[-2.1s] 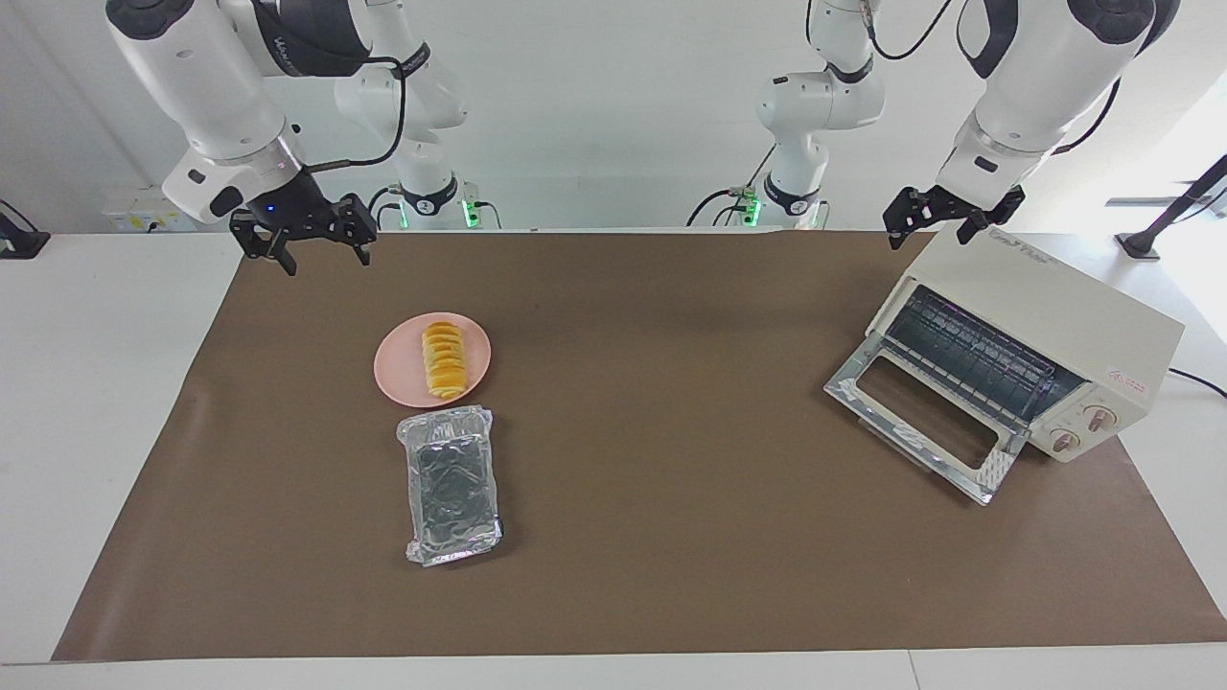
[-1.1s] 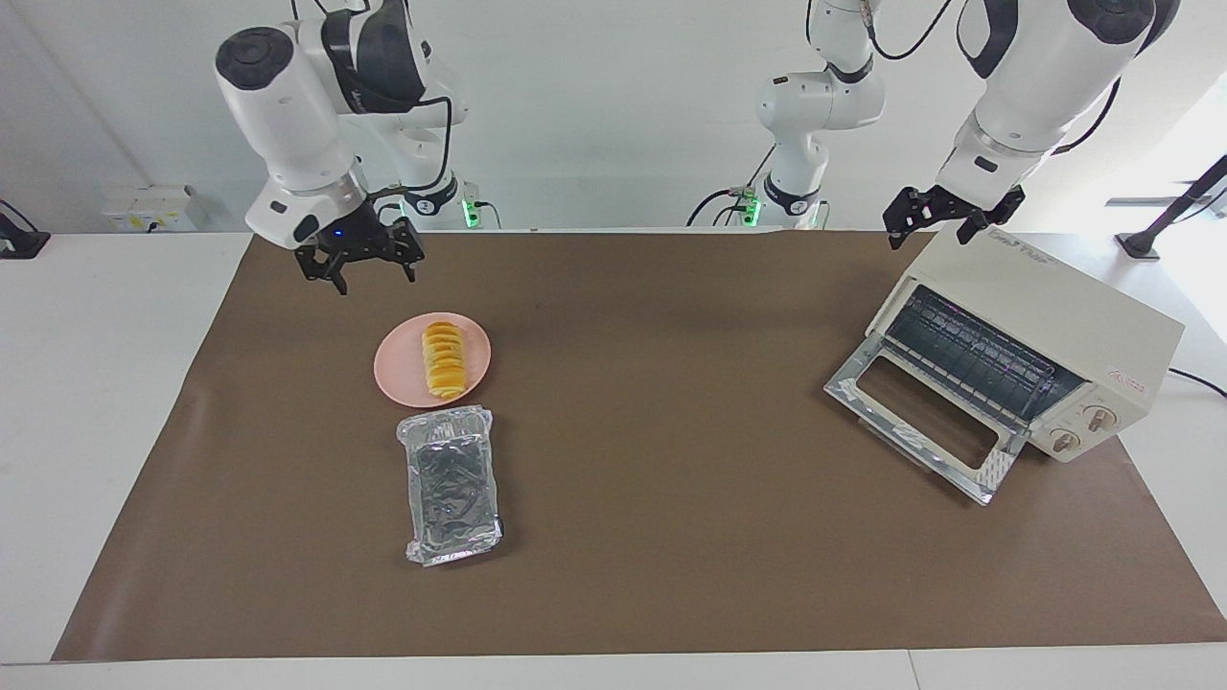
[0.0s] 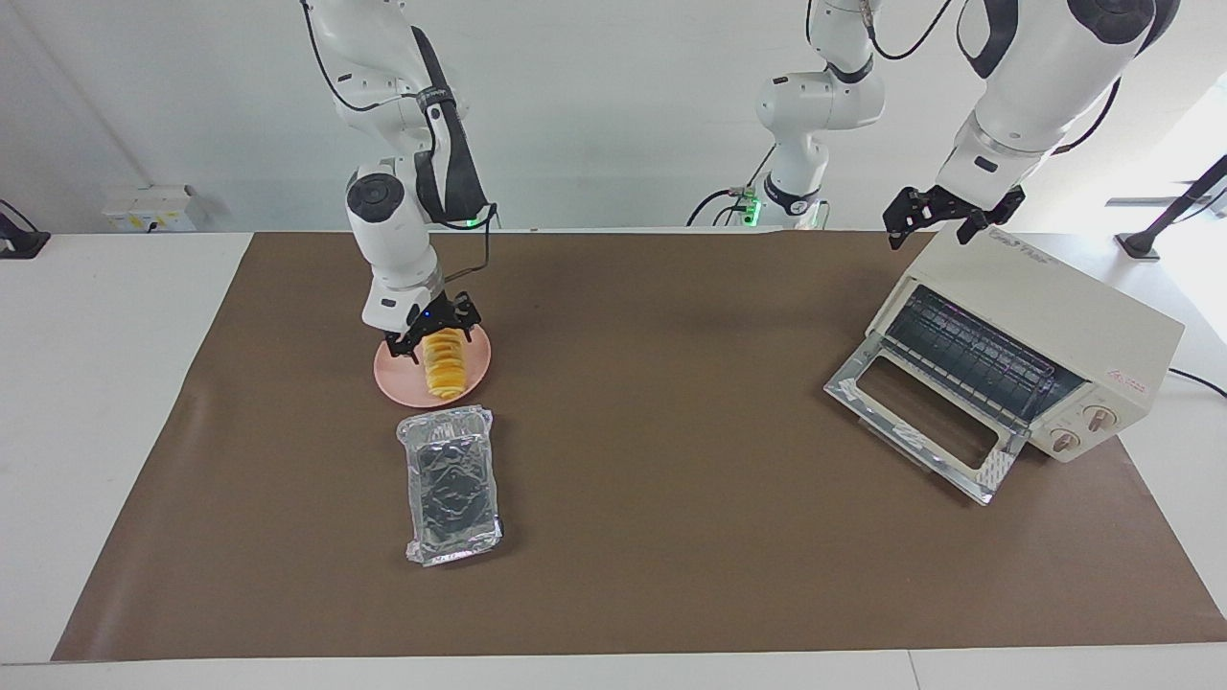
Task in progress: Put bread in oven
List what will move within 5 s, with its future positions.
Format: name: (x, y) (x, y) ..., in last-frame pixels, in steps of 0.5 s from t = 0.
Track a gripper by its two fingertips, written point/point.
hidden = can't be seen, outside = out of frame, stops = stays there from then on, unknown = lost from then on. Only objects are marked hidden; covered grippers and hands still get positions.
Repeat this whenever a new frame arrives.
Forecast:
yellow ridged bread loaf: (445, 358) (443, 360) (441, 364) (439, 365) (433, 372) (435, 419) (454, 489) (463, 498) (464, 489) stops
robot's right gripper: (417, 363)/(464, 344) (415, 365)/(462, 347) (427, 363)/(452, 356) (437, 358)/(444, 356) (423, 354)/(430, 352) (427, 404)/(435, 402) (454, 477)/(461, 474) (458, 481)/(465, 478) (430, 470)/(466, 460) (385, 492)/(437, 476) (403, 498)/(428, 490)

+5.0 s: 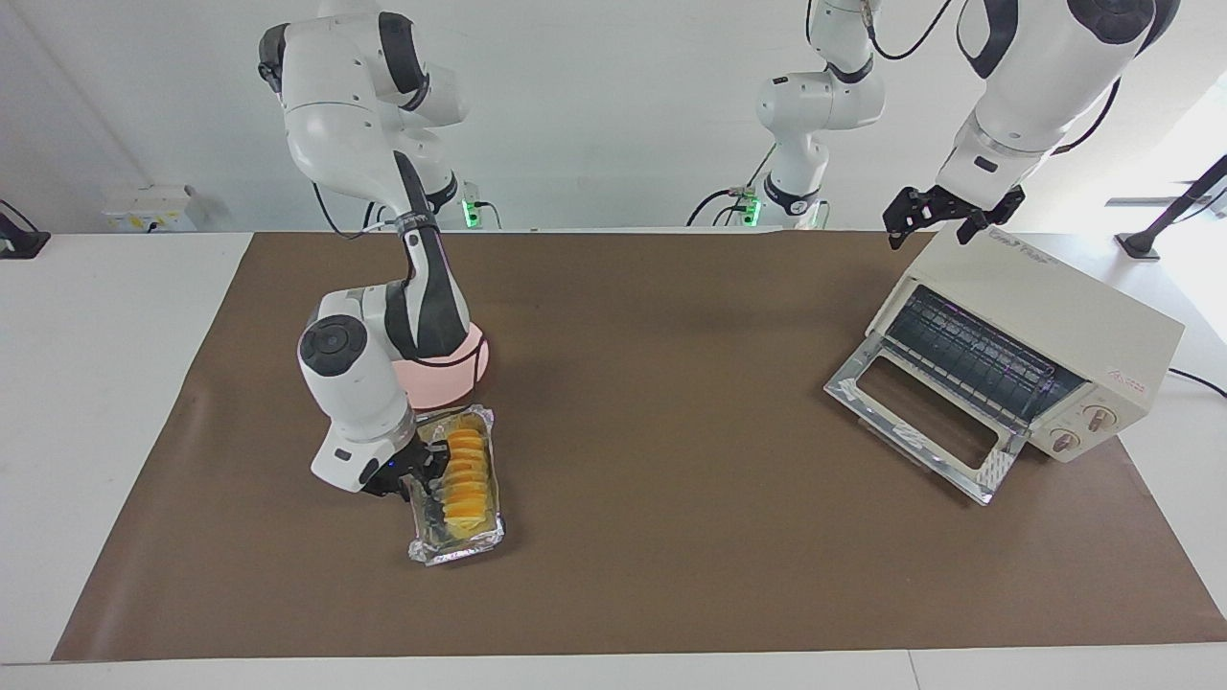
yellow ridged bread loaf: (466, 481) (466, 471) (523, 404) (640, 355) (697, 351) (677, 374) (677, 374) (677, 374) (677, 374) (682, 374) (731, 377)
aluminium foil tray: (454, 485) (458, 475) (522, 409) (642, 359) (696, 352) (675, 374) (675, 374) (675, 374) (675, 374) (678, 374) (728, 379)
robot's left gripper: (899, 244)/(962, 238) (899, 244)/(962, 238) (899, 244)/(962, 238) (899, 244)/(962, 238) (899, 244)/(962, 238) (899, 244)/(962, 238) (885, 245)/(950, 241) (713, 307)/(773, 308) (633, 383)/(681, 383) (625, 375)/(652, 375) (656, 377)/(657, 377)
robot's right gripper: (405, 497)/(426, 491) (416, 482)/(417, 482) (476, 418)/(477, 417) (648, 348)/(649, 347) (649, 366)/(650, 366) (635, 373)/(649, 371) (588, 366)/(642, 364) (455, 344)/(517, 333) (348, 302)/(416, 287) (334, 278)/(404, 264) (314, 274)/(383, 263)

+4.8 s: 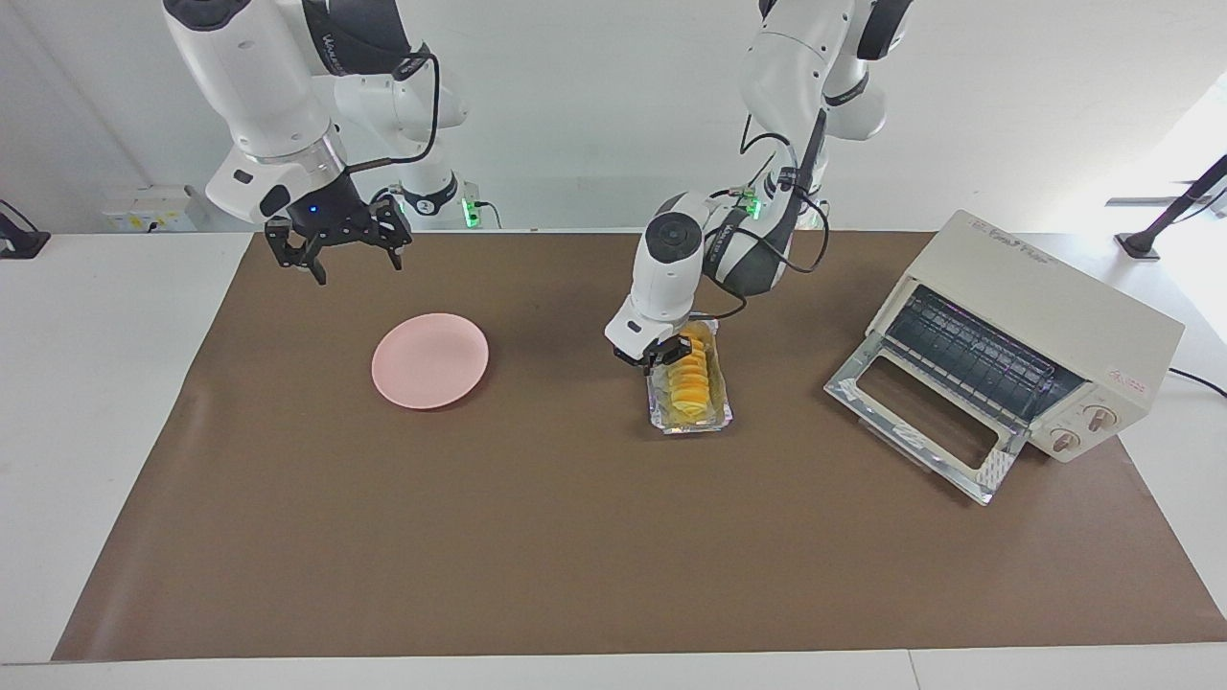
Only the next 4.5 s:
yellow ridged bread loaf: (688, 374) (818, 385) (919, 380) (960, 364) (967, 353) stops
aluminium foil tray: (684, 376) (818, 386) (925, 384) (969, 371) (976, 361) stops
robot's left gripper: (647, 376)/(648, 376) (730, 390)/(731, 389) (911, 405)/(912, 404) (944, 391)/(944, 390) (963, 380)/(964, 380) (956, 375)/(956, 374) (951, 382)/(964, 368) (953, 394)/(990, 362) (984, 378)/(1025, 347) (966, 280)/(1027, 268)
robot's right gripper: (324, 278)/(394, 265) (299, 266)/(368, 257) stops

